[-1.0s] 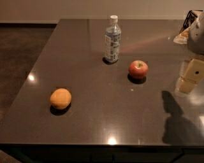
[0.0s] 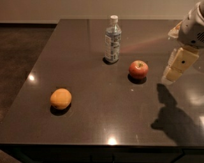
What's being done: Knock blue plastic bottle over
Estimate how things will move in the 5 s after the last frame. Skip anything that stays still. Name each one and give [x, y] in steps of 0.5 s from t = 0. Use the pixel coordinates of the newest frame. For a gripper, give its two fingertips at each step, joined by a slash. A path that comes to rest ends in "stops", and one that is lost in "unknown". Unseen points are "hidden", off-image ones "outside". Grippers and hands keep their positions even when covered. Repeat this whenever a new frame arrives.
clear plastic water bottle: [113, 41] [113, 41] [113, 41] [113, 41] [113, 41] [113, 41] [113, 41] [114, 38] [114, 32] [111, 35] [108, 38]
robot gripper: [165, 82]/[164, 73] [144, 69]/[147, 58] [127, 58]/[134, 46] [115, 52]/[125, 39] [106, 47]/[119, 34] [103, 44]/[114, 33] [104, 41]/[111, 34] [106, 37]/[111, 33] [106, 33]/[111, 29] [105, 38]/[109, 32] [103, 42]/[106, 36]

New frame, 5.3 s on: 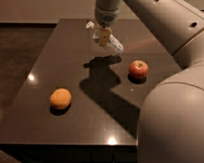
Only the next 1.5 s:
clear plastic water bottle: [106, 40] [103, 45] [102, 50] [102, 52]
robot gripper: [102, 46]/[105, 38] [102, 51]/[103, 43] [102, 56]/[103, 48] [102, 59]/[102, 50]

